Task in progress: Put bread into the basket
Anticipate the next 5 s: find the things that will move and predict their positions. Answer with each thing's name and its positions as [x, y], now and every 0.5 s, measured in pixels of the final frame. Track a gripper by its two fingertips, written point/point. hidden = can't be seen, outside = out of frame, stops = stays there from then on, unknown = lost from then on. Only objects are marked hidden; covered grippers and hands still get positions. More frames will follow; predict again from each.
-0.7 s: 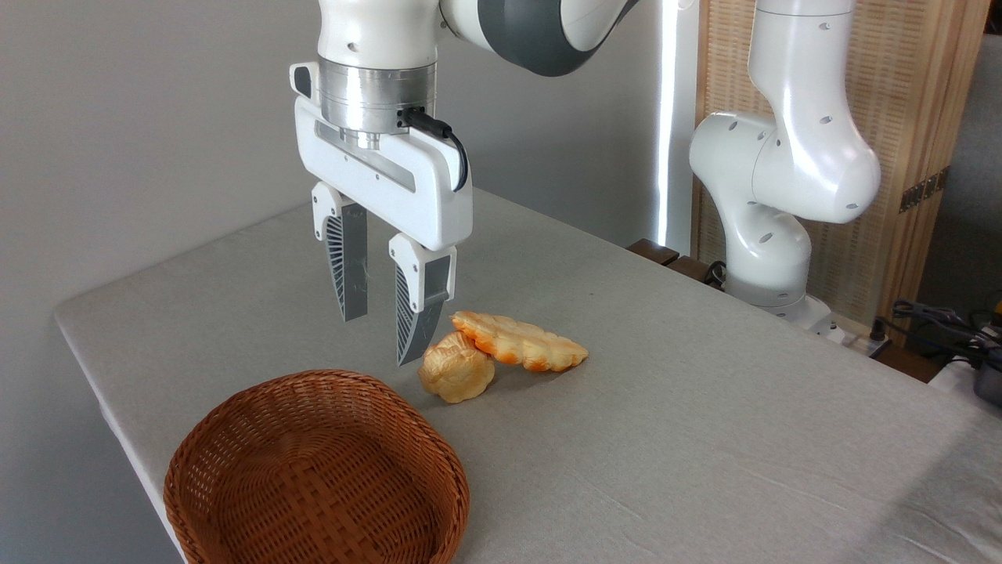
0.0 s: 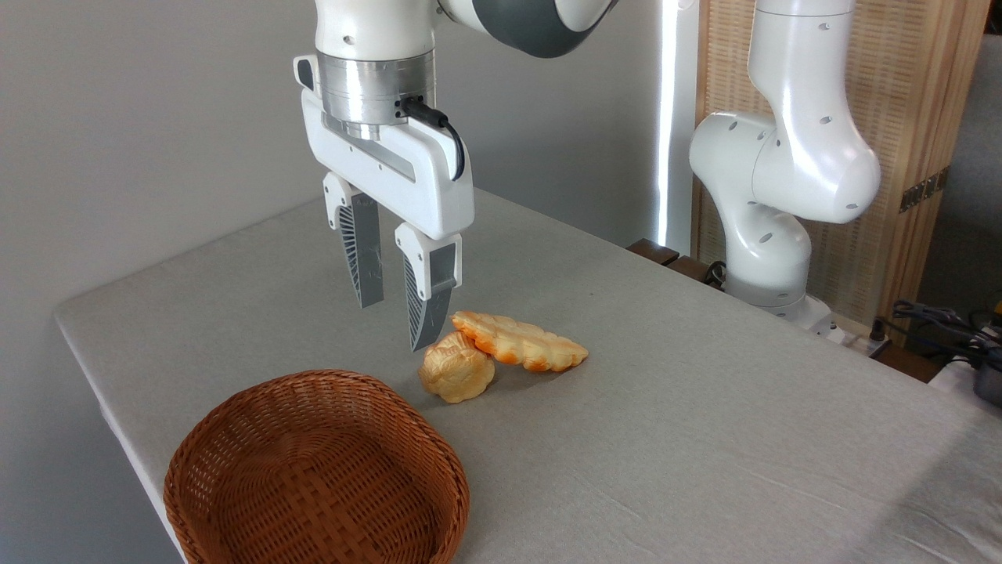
robot gripper: [371, 304]/[424, 348] [371, 303]/[423, 347] [371, 303]/[421, 346] [371, 302]/[421, 346] [372, 302]/[424, 346] [384, 303]/[434, 346] [420, 296]/[464, 338] [481, 283]/[514, 326] [508, 303]/[534, 345] [505, 315]/[524, 352] [501, 327]/[515, 360]

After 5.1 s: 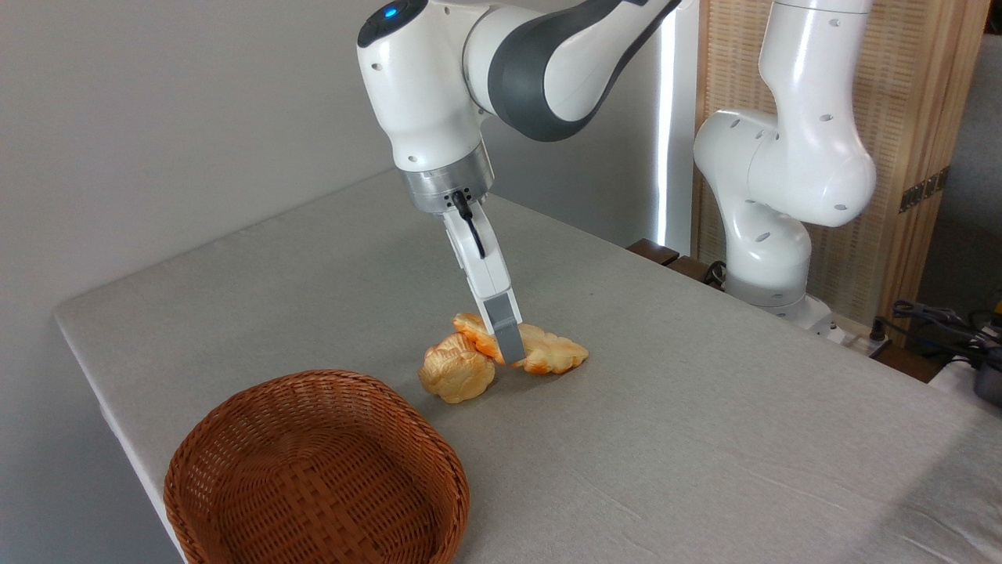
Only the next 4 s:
long braided bread: [520, 345] [516, 332] [495, 320] [402, 307] [333, 332] [312, 359] [297, 416] [280, 468] [280, 468]
robot gripper: [503, 331]/[515, 360] [499, 317]/[512, 342] [479, 302]/[491, 325] [391, 287]/[401, 310] [325, 315]/[335, 341] [305, 344]/[316, 373] [305, 334]/[322, 373] [332, 302]/[361, 349] [374, 273]/[412, 320]

